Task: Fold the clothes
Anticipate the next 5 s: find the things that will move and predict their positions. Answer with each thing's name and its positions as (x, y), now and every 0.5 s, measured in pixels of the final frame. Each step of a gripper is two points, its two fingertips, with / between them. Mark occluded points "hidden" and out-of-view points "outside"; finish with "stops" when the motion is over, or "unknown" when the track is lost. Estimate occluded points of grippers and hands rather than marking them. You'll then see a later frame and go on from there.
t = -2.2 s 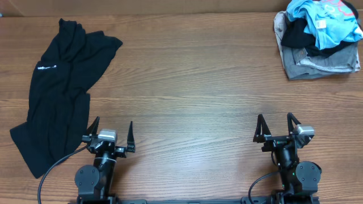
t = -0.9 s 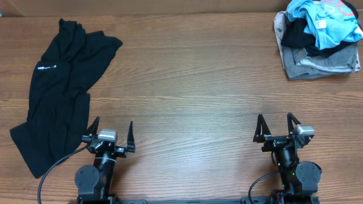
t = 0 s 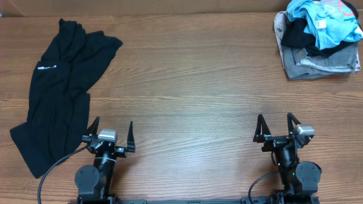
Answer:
black t-shirt: (60, 95) (60, 95) (60, 95) (60, 95) (60, 95) (60, 95) (60, 95) (60, 95) (60, 95) (89, 89) (125, 82)
robot's left gripper: (99, 118)/(130, 122) (99, 118)/(130, 122) (99, 118)/(130, 121) (94, 114)/(127, 117) (78, 95)/(116, 98) (78, 57)/(114, 61) (95, 44)/(121, 47) (95, 62)/(114, 63) (100, 69)/(106, 70) (118, 66)/(118, 66) (185, 56)/(187, 56)
robot's right gripper: (260, 115)/(288, 114) (260, 115)/(288, 114) (260, 115)/(288, 114) (261, 113)/(291, 109) (274, 111)/(309, 104) (261, 78)/(291, 76) (237, 73)/(254, 74) (234, 89)/(251, 92) stops

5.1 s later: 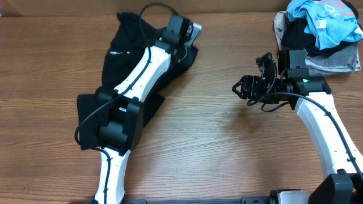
black t-shirt: (133, 81) (134, 81) (136, 81) (137, 82) (137, 82) (140, 72) (149, 53) (158, 43) (162, 39) (167, 32) (165, 36)
robot's left gripper: (186, 48)/(193, 51) (127, 36)/(146, 41) (125, 49)/(139, 55) (133, 58)/(146, 64) (136, 63)/(136, 63) (129, 15)/(129, 15) outside outside outside outside outside
robot's right gripper: (233, 90)/(249, 93) (233, 89)/(249, 92) (233, 89)/(249, 92) (233, 89)/(250, 92) (233, 90)/(250, 92) (231, 86)/(247, 88) (212, 82)/(228, 80) (180, 85)/(194, 84) (156, 95)/(171, 93) (158, 87)/(176, 88) (158, 81)/(178, 82)

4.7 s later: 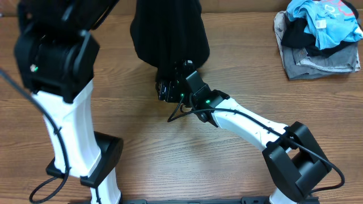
black t-shirt: (170, 28) (162, 41) (155, 51) (160, 55) (166, 54) (172, 53) (180, 37) (179, 70) (192, 71) (177, 38) (186, 14)
robot's left gripper: outside outside outside outside (60, 8)/(61, 8) (58, 1)/(58, 1) outside (87, 14)/(87, 14) outside outside outside
robot's right gripper: (158, 87)/(177, 87) (160, 80)/(166, 80) (181, 102)/(181, 102) (255, 69)/(255, 69) (278, 76)/(279, 76) (279, 53)/(279, 53) (262, 25)/(262, 25) (263, 62)/(263, 62) (277, 46)/(277, 46) outside outside

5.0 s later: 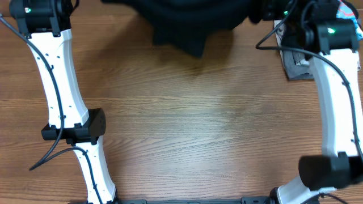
black t-shirt: (186, 14) (186, 49) (187, 49) (185, 51) stops
robot's left gripper: outside (117, 36)/(117, 36) (116, 31)/(116, 31) (107, 37)/(128, 33) (113, 35)/(135, 33) (151, 69)/(167, 71) (154, 83)/(167, 86) (157, 76)/(170, 80) (170, 78)/(171, 78) (169, 80)/(169, 80) (173, 81)/(173, 81)
robot's right gripper: outside (254, 54)/(254, 54) (256, 50)/(257, 50) (246, 57)/(258, 60) (224, 65)/(239, 66) (206, 93)/(221, 94) (204, 93)/(219, 92) (204, 94)/(217, 92) (200, 95)/(209, 93) (203, 92)/(216, 92) (207, 94)/(211, 93)

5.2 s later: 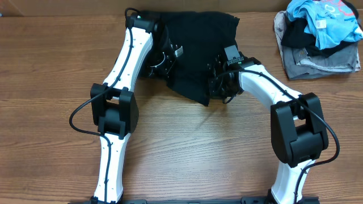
black t-shirt: (187, 53) (190, 57) (192, 63) (190, 69) (190, 76) (192, 79) (192, 80) (210, 83) (226, 87) (233, 91) (227, 90)
robot's left gripper: (173, 82)/(173, 82) (166, 75)/(166, 75) (164, 69)/(164, 69) (157, 106)/(157, 106) (134, 97)/(159, 101) (141, 62)/(166, 68) (135, 34)/(162, 40) (129, 34)/(156, 41) (140, 50)/(163, 56) (153, 51)/(171, 56) (160, 55)/(160, 55)
robot's right gripper: (209, 97)/(209, 97) (212, 97)/(212, 97) (218, 107)/(218, 107) (213, 125)/(213, 125) (214, 129)/(228, 129) (209, 108)/(226, 108) (214, 117)/(231, 119) (246, 108)/(262, 117) (275, 112)/(289, 124) (272, 92)/(290, 101) (255, 95)/(269, 100)

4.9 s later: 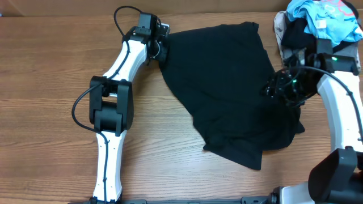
black t-shirt: (233, 91) (204, 90) (188, 90) (188, 90) (187, 86) (177, 96) (177, 95) (184, 93) stops
robot's left gripper: (163, 53)/(164, 53) (127, 52)/(127, 52) (121, 58)/(121, 58) (121, 56)/(121, 56) (100, 31)/(100, 31) (88, 25)/(88, 25) (99, 35)/(99, 35) (119, 46)/(119, 46) stops
robot's right gripper: (259, 94)/(274, 100) (233, 102)/(248, 106) (228, 132)/(247, 137) (239, 142)/(239, 142) (253, 114)/(253, 114) (268, 124)/(268, 124) (262, 100)/(262, 100) (236, 78)/(252, 81) (198, 120)/(215, 120) (196, 123)/(212, 122) (207, 123)/(207, 122)

